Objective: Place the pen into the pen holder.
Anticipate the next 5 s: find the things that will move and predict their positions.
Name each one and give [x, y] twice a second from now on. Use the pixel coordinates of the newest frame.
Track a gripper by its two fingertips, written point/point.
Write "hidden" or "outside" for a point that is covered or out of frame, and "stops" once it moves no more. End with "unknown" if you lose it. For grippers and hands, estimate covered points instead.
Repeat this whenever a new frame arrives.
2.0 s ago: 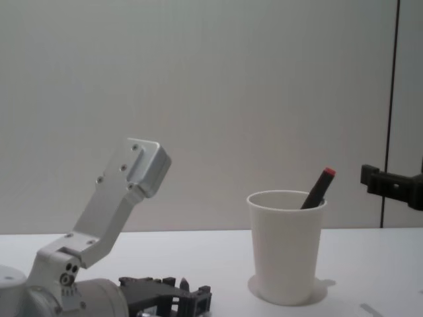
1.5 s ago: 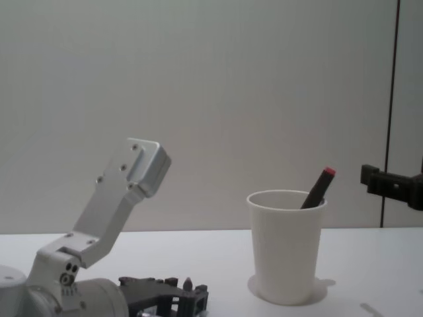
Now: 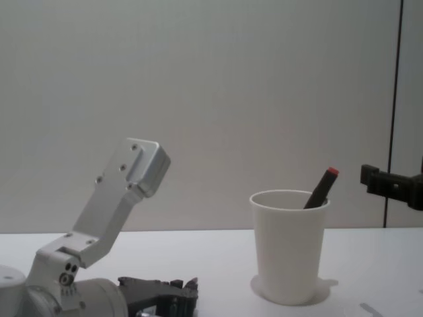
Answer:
black pen with silver tip: [169, 310] [169, 310] [169, 310] [157, 306] [136, 299] [130, 242] [152, 174] [186, 120] [212, 95] [231, 81] [240, 80]
left gripper: [178, 285]/[192, 289] [178, 285]/[192, 289] [178, 285]/[192, 289] [166, 281]/[180, 285] [146, 273]/[159, 277] [141, 213]/[155, 217] [162, 142]/[177, 145] [194, 85]/[209, 87] [217, 60]/[233, 63] [234, 46]/[252, 49] [242, 46]/[259, 49]
right gripper: [364, 174]/[420, 181] [364, 174]/[420, 181] [364, 174]/[420, 181] [364, 174]/[420, 181] [364, 174]/[420, 181] [364, 174]/[420, 181] [364, 174]/[420, 181] [364, 171]/[419, 177] [362, 156]/[418, 157] [364, 128]/[419, 124] [377, 90]/[422, 76]

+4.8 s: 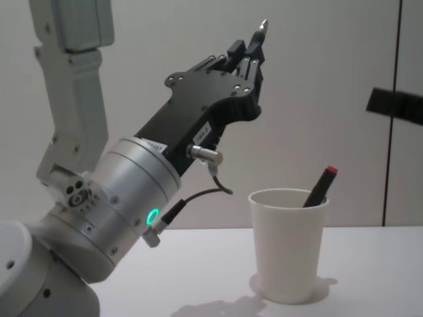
black pen with silver tip: [237, 81] [244, 79] stops
left gripper: [239, 46]/[257, 50] [246, 45]/[263, 48] [248, 44]/[266, 48] stops
right gripper: [371, 100]/[422, 92] [385, 75]/[422, 53] [389, 67]/[422, 39] [389, 44]/[422, 6] [370, 34]/[395, 0] [345, 27]/[360, 0] [320, 20]/[324, 0] [317, 12]/[305, 0] [304, 24]/[282, 0] [293, 42]/[264, 0] [286, 48]/[255, 3]

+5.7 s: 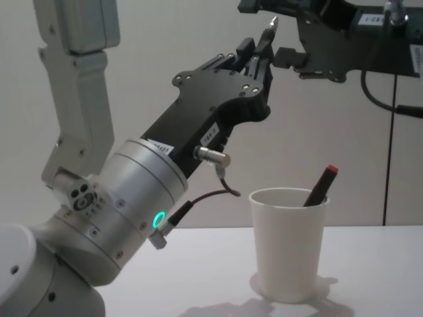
black pen with silver tip: [246, 79] [246, 79] [246, 79] [246, 79] [246, 79] [246, 79] [246, 79] [245, 79] [245, 80] [245, 80] [254, 62]
left gripper: [249, 44]/[266, 47] [249, 43]/[266, 46] [249, 43]/[266, 46] [249, 43]/[266, 46] [249, 43]/[266, 46] [249, 43]/[266, 46] [249, 43]/[266, 46] [245, 42]/[272, 45] [241, 42]/[278, 45] [226, 42]/[293, 46] [226, 42]/[295, 46]
right gripper: [276, 58]/[242, 7] [273, 50]/[248, 14] [271, 43]/[253, 21] [268, 36]/[258, 26] [268, 36]/[258, 26] [268, 36]/[258, 26] [268, 36]/[258, 26] [268, 36]/[257, 26] [268, 36]/[257, 26] [268, 36]/[258, 26] [277, 15]/[267, 11]

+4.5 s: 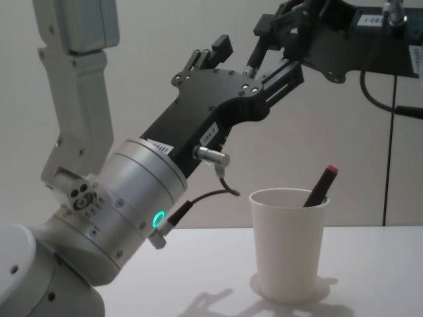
black pen with silver tip: [245, 80] [254, 62] [267, 43] [294, 20] [314, 37] [331, 65] [321, 107] [306, 131] [295, 158] [284, 198] [276, 230]
black marker with red end: [300, 228] [300, 228] [300, 228] [300, 228] [300, 228] [300, 228] [300, 228] [300, 228] [298, 227] [293, 224] [290, 223]
right gripper: [268, 36]/[258, 26] [277, 15]/[267, 11] [291, 0]/[281, 0] [317, 0]/[308, 0] [332, 4]/[323, 1] [344, 8]/[334, 3] [331, 52]/[321, 50] [315, 77]/[305, 75] [305, 85]/[292, 84] [304, 80]/[282, 79] [305, 66]/[288, 64]

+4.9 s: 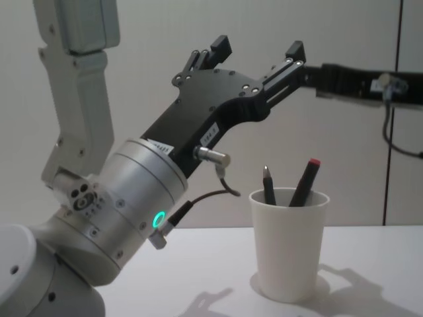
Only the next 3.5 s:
left gripper: [225, 42]/[297, 47] [225, 42]/[297, 47] [221, 49]/[292, 54] [201, 77]/[268, 86] [180, 105]/[244, 119] [161, 130]/[223, 147] [149, 139]/[210, 158] [149, 139]/[209, 158]
right gripper: [303, 77]/[274, 76] [314, 23]/[344, 16] [336, 14]/[387, 7] [346, 70]/[398, 67] [356, 126]/[410, 128] [364, 171]/[419, 177] [364, 174]/[420, 181] [364, 174]/[420, 181]

